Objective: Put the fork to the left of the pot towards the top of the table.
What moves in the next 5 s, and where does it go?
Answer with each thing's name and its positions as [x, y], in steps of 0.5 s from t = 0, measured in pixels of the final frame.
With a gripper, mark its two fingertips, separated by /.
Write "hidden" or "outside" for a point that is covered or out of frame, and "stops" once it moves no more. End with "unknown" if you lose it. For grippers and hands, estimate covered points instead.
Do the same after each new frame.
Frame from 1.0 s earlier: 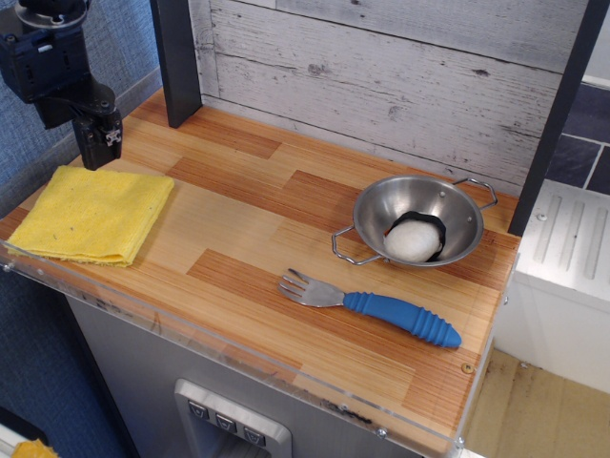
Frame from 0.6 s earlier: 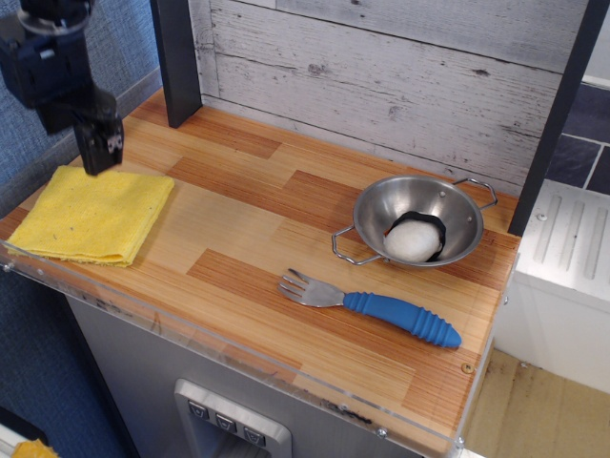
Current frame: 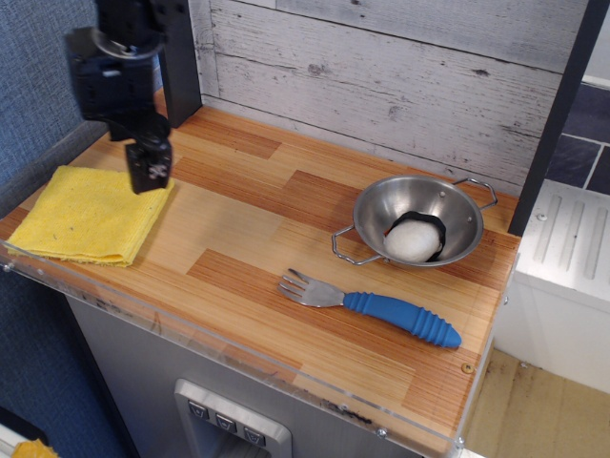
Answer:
fork with blue handle: [373, 308] [373, 308] [373, 308] [373, 308] [373, 308] [373, 308] [373, 308] [373, 308] [373, 305] [369, 297] [353, 263]
black robot gripper: [159, 182]/[140, 191] [215, 224]/[200, 228] [273, 272]/[259, 271] [321, 315]/[309, 310] [344, 346]/[333, 337] [360, 370]/[351, 359] [373, 362]/[366, 350] [380, 347]/[377, 334] [379, 343]/[386, 315] [375, 338]/[383, 309] [356, 308]/[365, 278]

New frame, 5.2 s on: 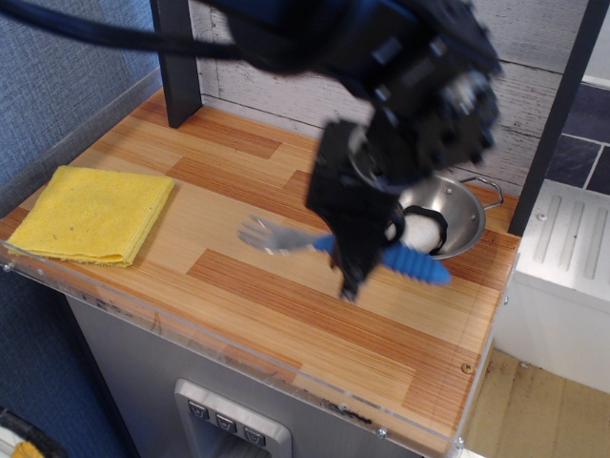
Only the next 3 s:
fork with blue handle: [346, 250] [310, 167] [282, 118] [273, 130] [264, 144] [256, 160] [254, 166]
black robot gripper: [348, 297]/[357, 266] [313, 199]/[319, 178] [280, 135]/[290, 126] [268, 144]/[280, 137] [258, 157]/[271, 150] [250, 174]/[264, 166] [248, 181]/[261, 173]

